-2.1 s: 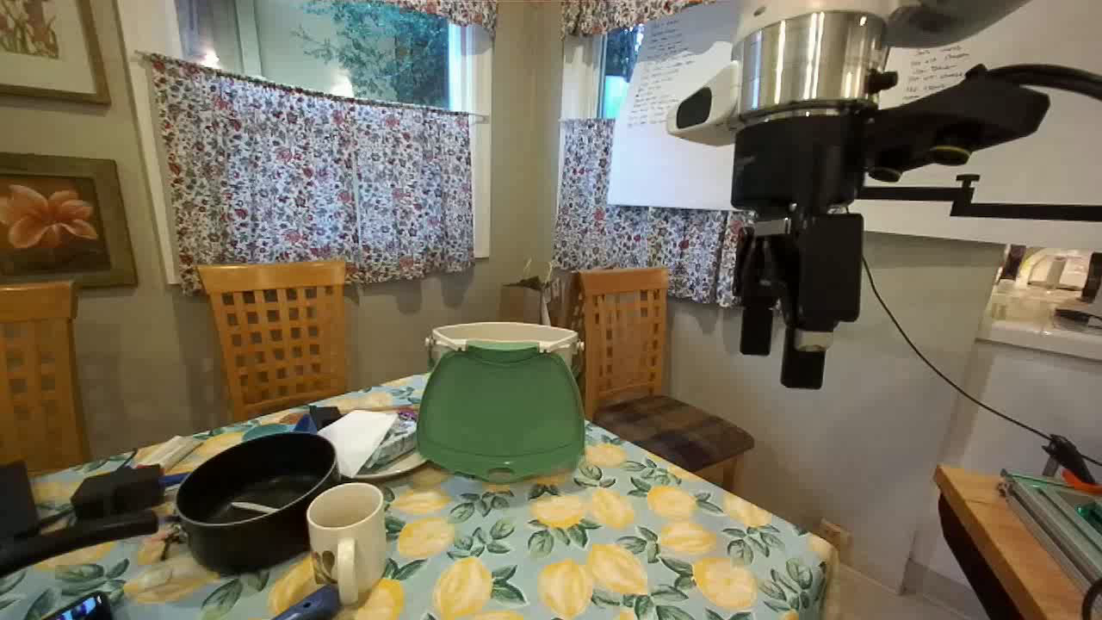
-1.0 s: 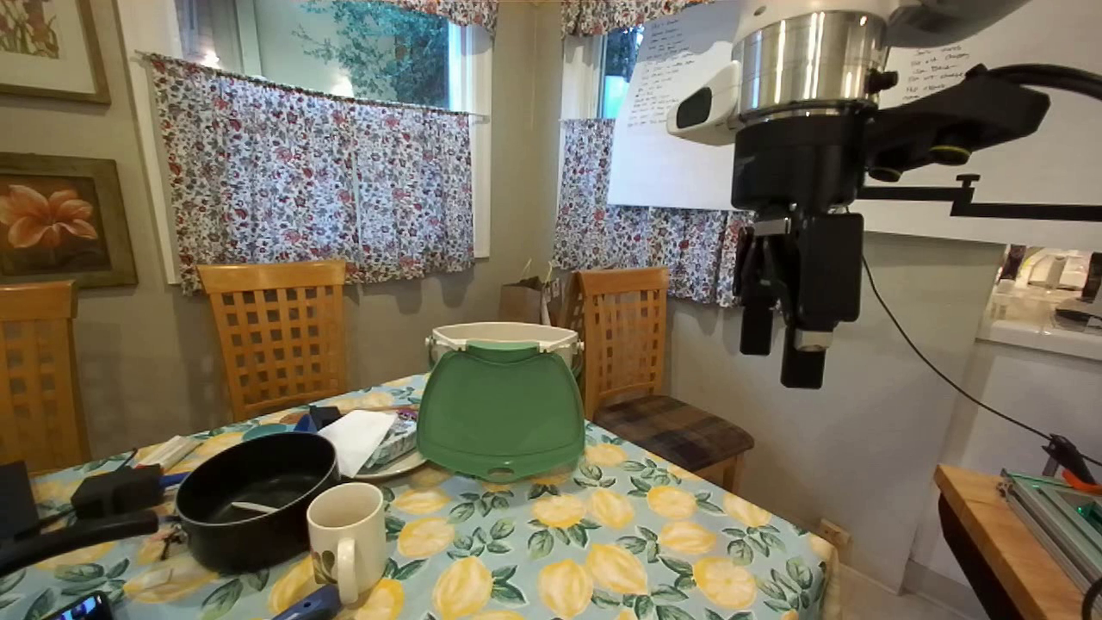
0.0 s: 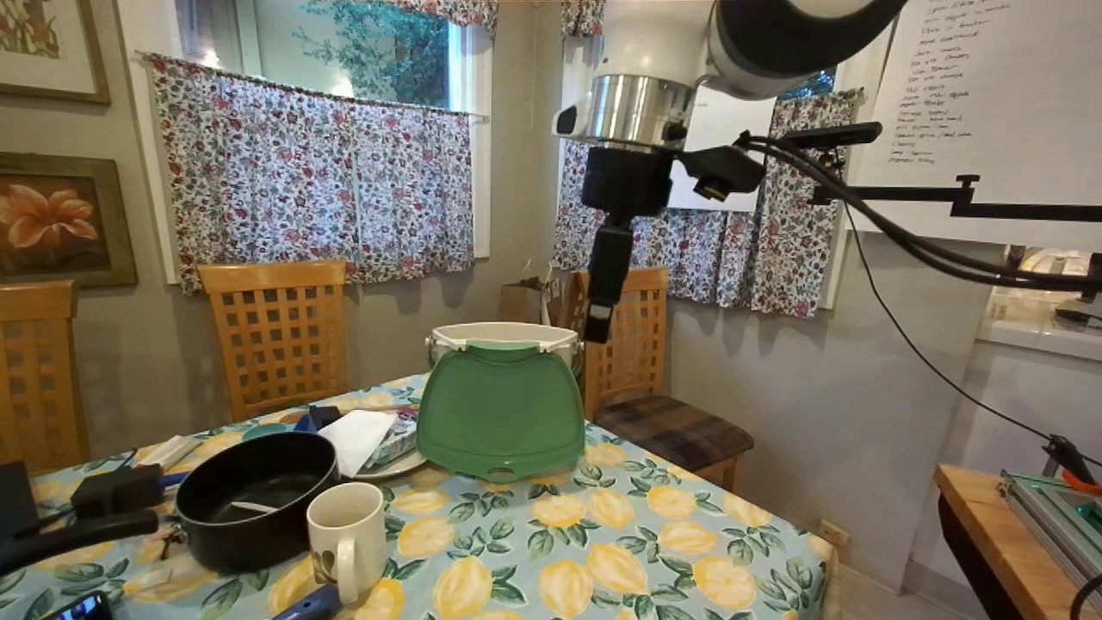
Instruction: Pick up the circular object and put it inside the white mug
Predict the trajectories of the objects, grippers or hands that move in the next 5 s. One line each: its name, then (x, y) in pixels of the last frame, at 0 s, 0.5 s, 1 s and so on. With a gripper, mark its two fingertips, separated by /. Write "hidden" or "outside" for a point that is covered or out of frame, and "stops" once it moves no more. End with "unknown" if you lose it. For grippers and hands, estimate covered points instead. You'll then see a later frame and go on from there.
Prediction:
gripper: (599, 313)/(593, 339) (532, 374)/(522, 412) (511, 408)/(500, 454) (521, 408)/(493, 448) (481, 454)/(437, 498) (427, 499)/(373, 550) (393, 556)/(329, 615) (394, 587)/outside (388, 590)/outside (393, 593)/outside outside

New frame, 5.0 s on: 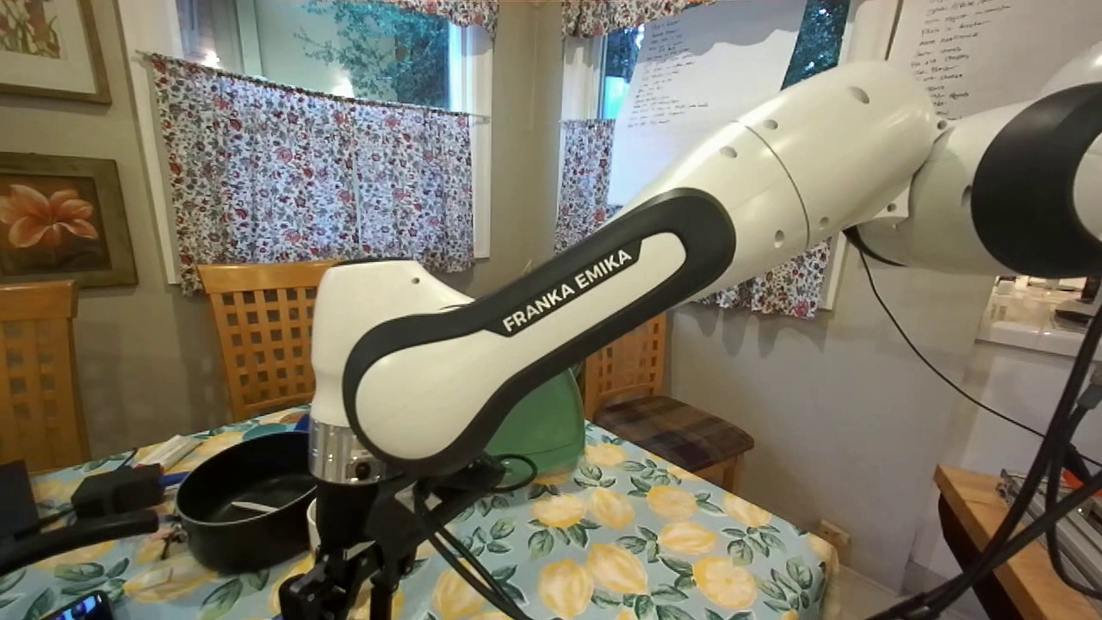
round yellow-green object: hidden hidden hidden hidden hidden hidden (310, 503) (349, 487) (362, 494) (356, 512) (350, 529)
gripper: outside (367, 611)/outside (389, 605)/outside outside (376, 607)/outside (335, 571)/(281, 616) (338, 490)/(285, 523) (380, 476)/(335, 504) (384, 470)/(340, 494) (378, 476)/(317, 507) (377, 463)/(305, 493)

